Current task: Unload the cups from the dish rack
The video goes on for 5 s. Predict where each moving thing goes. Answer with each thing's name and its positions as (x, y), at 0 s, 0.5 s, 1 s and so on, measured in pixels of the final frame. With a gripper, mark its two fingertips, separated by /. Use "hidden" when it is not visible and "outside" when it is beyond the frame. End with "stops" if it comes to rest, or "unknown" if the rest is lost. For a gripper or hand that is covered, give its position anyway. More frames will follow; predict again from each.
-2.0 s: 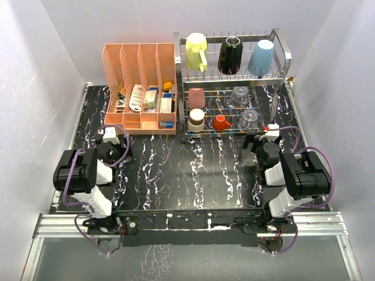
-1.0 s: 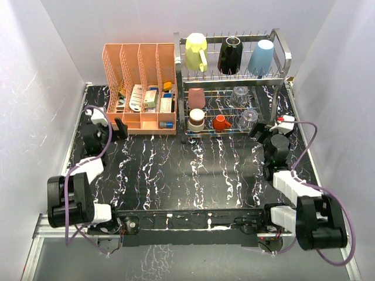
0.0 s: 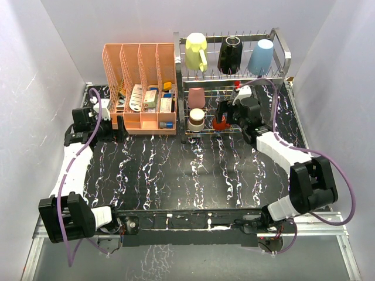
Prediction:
small orange mug: (220, 122) (220, 122) (219, 122) (215, 120) (213, 117) (215, 117) (202, 140) (180, 163) (156, 162) (160, 171) (163, 169)
robot's left gripper: (109, 132)/(128, 134) (110, 131)/(128, 133) (112, 133)/(130, 136) (117, 133)/(133, 135) (118, 133)/(134, 135) (123, 133)/(138, 138) (142, 143)/(153, 156) (144, 152)/(154, 168) (139, 160)/(148, 178) (141, 159)/(146, 169) (142, 166)/(147, 176)
robot's right gripper: (215, 113)/(233, 111) (214, 119)/(230, 116) (212, 123)/(228, 120) (213, 126)/(222, 123) (214, 125)/(216, 125) (217, 123)/(219, 122) (214, 141)/(216, 141) (182, 166)/(184, 166) (158, 158)/(160, 159) (151, 164)/(152, 164) (156, 162)/(159, 165)

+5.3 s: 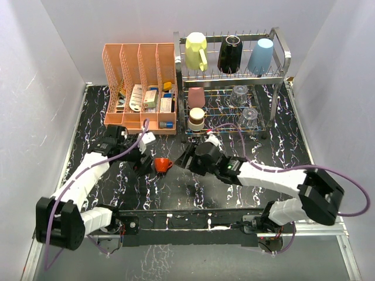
small orange mug: (163, 165) (163, 165) (163, 167) hidden hidden hidden hidden (146, 144) stops
robot's left gripper: (146, 156)/(154, 171) (160, 153)/(165, 164) (161, 167)/(164, 174) (159, 164)/(160, 166) (146, 156)/(147, 159) (145, 146)/(149, 151) (143, 131)/(153, 146) (145, 149)/(158, 162) (147, 152)/(159, 166) (148, 151)/(159, 166) (149, 149)/(159, 165)
robot's right gripper: (176, 161)/(188, 166) (206, 146)/(225, 152) (209, 146)/(228, 149) (212, 144)/(230, 147) (213, 142)/(232, 145) (215, 141)/(234, 144) (211, 130)/(232, 130) (195, 124)/(214, 119) (189, 124)/(207, 118) (191, 123)/(204, 118) (196, 121)/(210, 116)

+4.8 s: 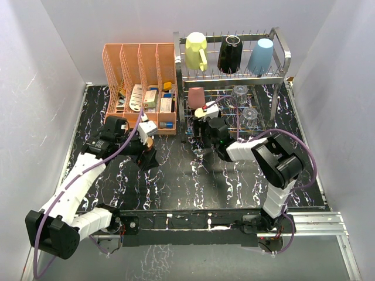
cream and brown metal cup: (200, 119) (208, 117) (196, 131) (174, 153) (161, 156) (157, 152) (159, 150) (161, 148) (164, 146) stops
robot's left gripper: (148, 149)/(159, 164) (148, 148)/(158, 166) (149, 146)/(157, 166) (149, 144)/(156, 165) (151, 144)/(156, 157) (150, 146)/(151, 147) (152, 140)/(153, 141) (156, 144)/(156, 145) (156, 142)/(157, 143) (154, 133)/(159, 137) (142, 127)/(156, 137)
robot's right gripper: (195, 123)/(208, 119) (200, 119)/(214, 114) (194, 141)/(207, 138) (168, 154)/(174, 159) (157, 155)/(158, 164) (159, 151)/(159, 165) (189, 146)/(197, 158) (225, 136)/(243, 144) (235, 136)/(256, 143) (244, 127)/(265, 135) (243, 118)/(264, 124)

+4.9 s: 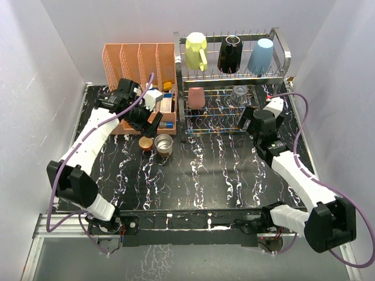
clear glass tumbler: (248, 119) hidden hidden hidden hidden (233, 122) (204, 142) (176, 154) (161, 157) (159, 155) (151, 160)
robot's left gripper: (142, 126)/(156, 136) (143, 132)/(158, 144) (143, 132)/(158, 144) (143, 135)/(157, 147) (144, 137)/(157, 151) (144, 134)/(156, 152) (146, 139)/(155, 160) (149, 138)/(155, 159) (152, 140)/(157, 153) (152, 145)/(153, 147) (145, 154)/(146, 155)
robot's right gripper: (244, 118)/(265, 125) (241, 115)/(262, 120) (240, 117)/(260, 120) (241, 118)/(259, 121) (239, 114)/(256, 116) (222, 125)/(239, 126) (195, 147)/(209, 151) (171, 149)/(177, 160) (158, 149)/(160, 162) (161, 144)/(163, 160) (200, 136)/(210, 148)

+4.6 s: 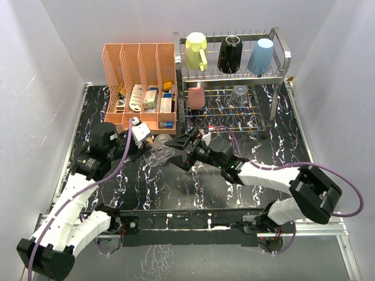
clear glass tumbler: (158, 154) (149, 162) (142, 167) stops
pink plastic cup: (196, 97) (196, 97) (196, 97) (196, 97) (196, 97) (196, 97) (196, 97) (197, 98) (205, 107) (206, 120) (189, 135)
robot's left gripper: (151, 145)/(152, 146) (142, 159)/(143, 160) (135, 162)/(136, 163) (135, 140)/(146, 150) (132, 129)/(146, 142) (135, 132)/(148, 145) (137, 134)/(149, 148) (137, 136)/(148, 150) (135, 137)/(145, 154) (136, 141)/(146, 160) (148, 140)/(156, 160)
robot's right gripper: (165, 143)/(169, 158) (206, 136)/(217, 147) (217, 135)/(233, 144) (217, 129)/(235, 133) (203, 118)/(221, 115) (192, 104)/(209, 99) (188, 99)/(205, 95) (190, 99)/(204, 95) (199, 114)/(214, 110) (201, 120)/(216, 118) (183, 136)/(189, 143)

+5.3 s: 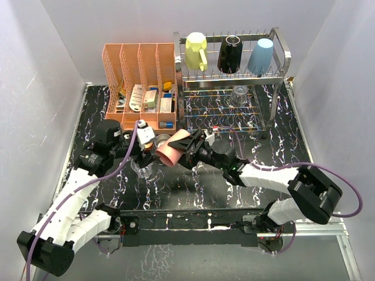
pink plastic cup: (173, 148) (169, 147) (168, 142) (166, 154) (164, 164) (166, 160) stops
robot's left gripper: (154, 139)/(160, 156) (157, 141)/(159, 144) (157, 139)/(158, 140) (156, 146)/(157, 147) (156, 157)/(157, 158) (158, 148)/(161, 157) (152, 131)/(160, 147) (130, 123)/(145, 134) (133, 122)/(149, 132) stops
robot's right gripper: (169, 144)/(172, 156) (165, 140)/(165, 154) (169, 141)/(170, 156) (215, 142)/(223, 155) (227, 137)/(241, 147) (234, 133)/(251, 142) (238, 115)/(257, 122) (234, 110)/(253, 115) (232, 101)/(250, 104) (231, 93)/(249, 96) (234, 93)/(249, 95)

